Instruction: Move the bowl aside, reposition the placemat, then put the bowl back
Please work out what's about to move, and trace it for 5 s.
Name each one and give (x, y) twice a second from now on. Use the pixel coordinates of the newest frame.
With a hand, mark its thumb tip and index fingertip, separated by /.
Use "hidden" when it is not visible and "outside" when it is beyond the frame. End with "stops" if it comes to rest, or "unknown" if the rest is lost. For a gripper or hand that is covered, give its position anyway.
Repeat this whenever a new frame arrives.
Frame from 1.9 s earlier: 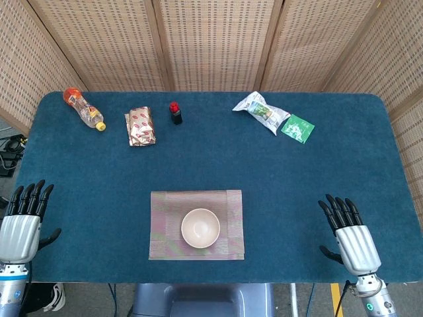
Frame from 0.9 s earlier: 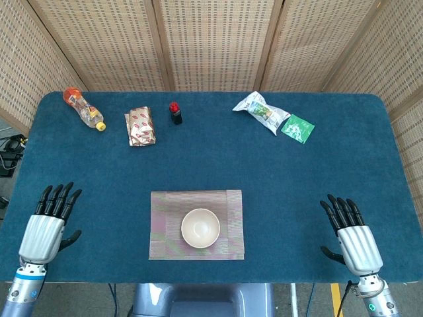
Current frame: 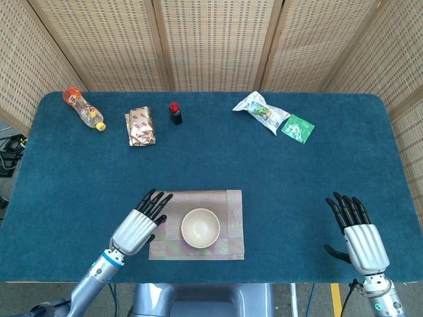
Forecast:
cream bowl: (200, 228) (200, 228) (200, 228) (197, 228) (180, 228) (127, 206) (87, 201) (64, 201) (67, 203) (80, 210) hidden
left robot hand: (154, 236)/(165, 218) (177, 242)/(190, 225) (186, 238)/(198, 224) (182, 235)/(193, 223) (165, 225)/(173, 213) (111, 209)/(117, 194) (71, 208)/(76, 191) (52, 214)/(57, 187) (54, 209)/(56, 170) (64, 207)/(68, 167) (77, 210)/(84, 170)

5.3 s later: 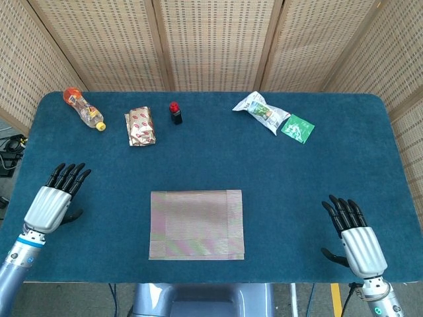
left robot hand: (81, 211)/(90, 170) (94, 218)/(106, 180) (110, 234)/(119, 211) (128, 249)/(134, 237) (141, 255)/(148, 245) (148, 257)/(154, 249) (152, 258)/(157, 251) (153, 257)/(158, 250) (151, 253)/(157, 246) (149, 237)/(156, 228) (147, 193)/(154, 183)
right robot hand: (322, 249)/(323, 202) (322, 249)/(324, 202) (323, 249)/(324, 202) (323, 249)/(325, 201) (324, 248)/(327, 200) (326, 248)/(328, 200) (326, 248)/(330, 200) (327, 248)/(330, 200) (327, 248)/(330, 200) (329, 246)/(333, 197) (333, 239)/(340, 191)

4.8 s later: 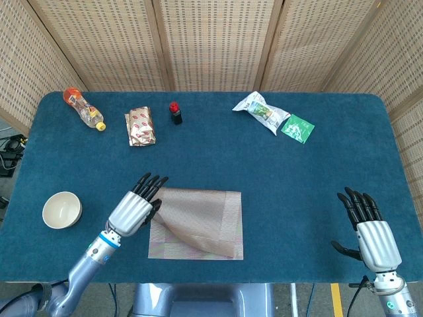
pinkish-brown woven placemat: (196, 224) (195, 208) (196, 198) stops
left robot hand: (150, 217)/(157, 207) (143, 157)/(149, 146) (133, 150)/(141, 115) (105, 173)/(109, 131) (63, 215)/(65, 172) (50, 230)/(47, 187) stops
right robot hand: (332, 242)/(338, 193) (336, 235)/(343, 187) (335, 234)/(341, 187) (325, 241)/(325, 195) (309, 248)/(302, 204) (272, 259)/(257, 218) (243, 264)/(226, 225) (241, 263)/(224, 225) (239, 260)/(223, 224) (235, 257)/(220, 229) (231, 257)/(222, 240)

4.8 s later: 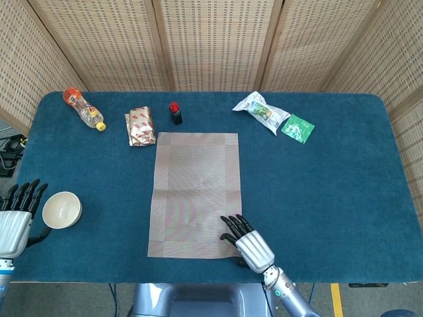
pinkish-brown woven placemat: (196, 196) (196, 196) (196, 196) (197, 196) (201, 196) (221, 201) (238, 195) (242, 194) stops
left robot hand: (50, 227)/(47, 184) (51, 228)/(47, 184) (51, 228)/(47, 184) (51, 228)/(48, 185) (52, 228)/(49, 185) (54, 228)/(52, 185) (55, 228)/(54, 186) (57, 228)/(56, 185) (69, 225)/(69, 180) (106, 209)/(116, 167) (141, 193)/(158, 155)
right robot hand: (233, 258)/(221, 238) (230, 255)/(224, 243) (229, 252)/(227, 246) (232, 252)/(230, 247) (244, 248)/(241, 242) (284, 229)/(282, 223) (306, 195)/(305, 189) (321, 181)/(322, 147) (334, 205)/(347, 161) (341, 222)/(356, 178) (341, 221)/(357, 176)

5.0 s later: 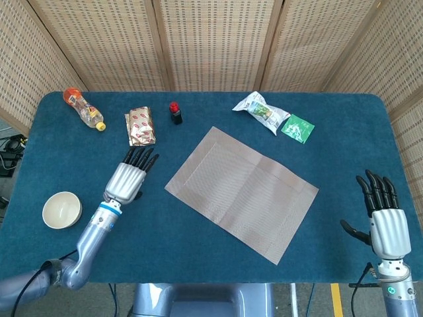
pinkish-brown woven placemat: (242, 194) (242, 194) (242, 194) (243, 194) (244, 194) (244, 194) (240, 195) (237, 203) (228, 218) (225, 224) (225, 226)
left robot hand: (141, 193)/(158, 155) (154, 191)/(171, 159) (167, 189)/(183, 163) (176, 187)/(190, 166) (182, 185)/(195, 169) (182, 184)/(191, 172) (177, 187)/(186, 176) (173, 210)/(182, 200) (170, 244)/(180, 235) (169, 258)/(180, 249) (165, 262)/(187, 242)
right robot hand: (341, 221)/(357, 176) (344, 218)/(362, 173) (346, 216)/(366, 171) (347, 216)/(366, 170) (346, 216)/(366, 170) (345, 217)/(365, 171) (343, 219)/(362, 173) (340, 223)/(356, 177) (340, 225)/(358, 179) (339, 226)/(357, 180) (338, 227)/(354, 181)

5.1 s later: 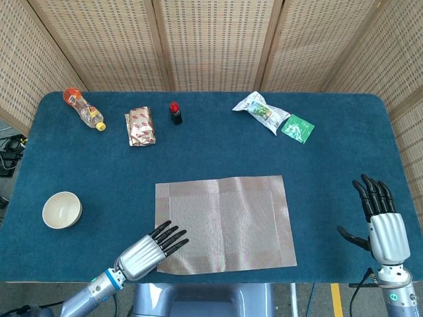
cream bowl: (62, 210) (62, 210) (62, 210) (62, 210) (62, 210) (64, 205) (70, 203) (131, 193) (189, 206) (224, 215) (227, 217)
left robot hand: (164, 262)/(188, 240) (116, 248)/(137, 215) (71, 239)/(80, 216) (52, 235)/(54, 218) (52, 230)/(52, 217) (57, 226)/(59, 218) (64, 223)/(66, 216) (120, 211)/(124, 203) (178, 217)/(185, 207) (212, 223)/(222, 213) (213, 223)/(227, 205)
right robot hand: (338, 227)/(353, 182) (330, 234)/(341, 188) (324, 240)/(331, 194) (322, 242)/(328, 196) (321, 242)/(328, 197) (322, 242)/(329, 196) (323, 242)/(329, 196) (329, 236)/(338, 192) (336, 232)/(350, 185) (341, 227)/(357, 180) (340, 228)/(355, 181)

